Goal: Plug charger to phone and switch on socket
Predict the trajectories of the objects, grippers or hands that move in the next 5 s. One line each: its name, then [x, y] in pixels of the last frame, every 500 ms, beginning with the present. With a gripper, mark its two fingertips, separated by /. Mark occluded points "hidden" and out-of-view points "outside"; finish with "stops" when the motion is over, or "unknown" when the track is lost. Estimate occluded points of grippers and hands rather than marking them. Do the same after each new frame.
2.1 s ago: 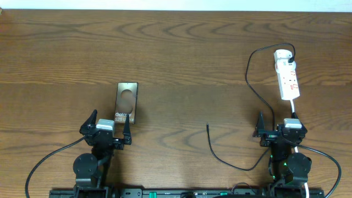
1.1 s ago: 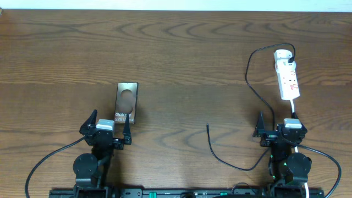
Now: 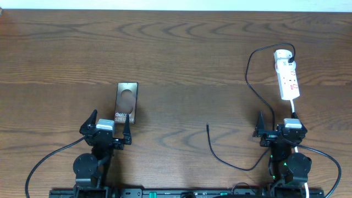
robot's left gripper: [98, 111]/[128, 116] [97, 111]/[128, 116] [98, 110]/[128, 116] [100, 109]/[130, 113] [102, 80]/[125, 81] [108, 75]/[127, 74] [104, 75]/[133, 75] [109, 83]/[136, 81] [112, 88]/[138, 88] [112, 91]/[137, 92] [114, 94]/[138, 95]

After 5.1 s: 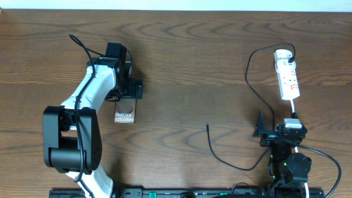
robot's left gripper: [114, 95]/[138, 95] [114, 103]/[138, 104] [114, 101]/[138, 103] [114, 105]/[138, 106] [115, 104]/[139, 106] [115, 102]/[139, 104] [115, 103]/[139, 105] [115, 103]/[139, 105] [116, 103]/[137, 105] stops

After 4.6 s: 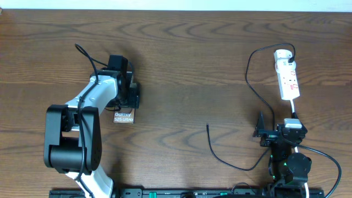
Galaxy smartphone: [125, 103] [125, 103] [125, 90] [125, 78] [121, 68] [119, 67] [124, 67] [124, 71] [111, 88] [102, 103] [101, 104]
robot's left gripper: [118, 103]/[136, 105] [118, 103]/[136, 105] [118, 103]/[136, 105] [117, 80]/[137, 81] [114, 72]/[131, 61] [123, 76]/[120, 54] [134, 78]/[127, 54] [131, 77]/[124, 54] [108, 96]/[112, 76] [92, 110]/[101, 90] [90, 110]/[100, 91]
robot's right gripper: [260, 112]/[291, 114] [260, 112]/[291, 114] [260, 112]/[291, 114] [260, 112]/[291, 114] [260, 112]/[291, 114] [260, 112]/[291, 114] [260, 112]/[291, 114] [260, 112]/[291, 114] [260, 112]/[291, 114] [261, 112]/[292, 113] [265, 103]/[300, 101]

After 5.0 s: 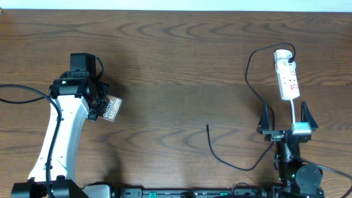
Galaxy smartphone: [101, 104] [101, 104] [102, 104] [106, 103] [111, 102] [113, 105] [117, 105] [122, 104] [124, 104] stops
robot's left gripper: [90, 110]/[100, 91] [90, 110]/[100, 91] [93, 112]/[101, 92] [101, 112]/[101, 91] [111, 111]/[107, 91] [113, 114]/[111, 94] [118, 113]/[116, 93] [121, 113]/[120, 93] [126, 113]/[126, 93] stops
robot's right gripper: [265, 103]/[300, 101] [242, 56]/[266, 45] [201, 57]/[203, 53] [156, 70]/[163, 75] [139, 79]/[149, 85] [129, 90]/[139, 94] [125, 98]/[135, 101] [122, 104]/[132, 106] [123, 104]/[132, 105] stops

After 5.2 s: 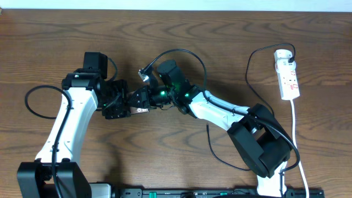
Galaxy smartphone: [125, 104] [125, 103] [124, 103] [124, 103] [124, 103] [125, 103] [133, 101] [158, 80] [146, 64] [136, 64] [134, 62]
robot's left gripper: [128, 113]/[128, 93] [128, 112]/[128, 92] [128, 112]/[128, 92] [128, 112]/[128, 91] [128, 113]/[129, 89] [130, 114]/[133, 89] [130, 111]/[135, 85] [117, 95]/[127, 71] [114, 79]/[125, 61] [113, 71]/[126, 50] [115, 73]/[121, 46]
robot's right gripper: [126, 103]/[130, 104] [127, 103]/[129, 103] [128, 103]/[129, 103] [128, 103]/[129, 103] [128, 103]/[128, 103] [128, 103]/[129, 103] [137, 101]/[137, 102] [158, 78]/[159, 78] [146, 64]/[146, 64] [135, 65]/[135, 65] [133, 62]/[133, 62]

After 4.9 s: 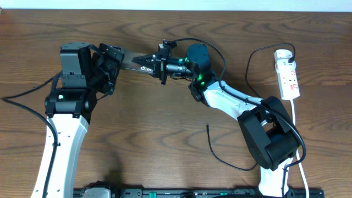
Galaxy smartphone: [135, 62] [127, 64] [120, 68] [122, 65] stops
robot's left gripper: [115, 72]/[123, 47] [116, 73]/[120, 45] [117, 68]/[119, 50] [116, 67]/[118, 51] [115, 66]/[117, 53] [114, 65]/[116, 53] [113, 64]/[115, 54] [113, 62]/[114, 54] [114, 60]/[114, 55] stops
robot's right gripper: [134, 62]/[134, 62] [125, 64]/[125, 65] [119, 67]/[119, 67] [122, 64]/[122, 64] [121, 65]/[121, 65] [121, 66]/[121, 66] [121, 66]/[121, 67] [121, 66]/[121, 66] [121, 65]/[121, 66] [121, 65]/[121, 66] [121, 64]/[121, 70]

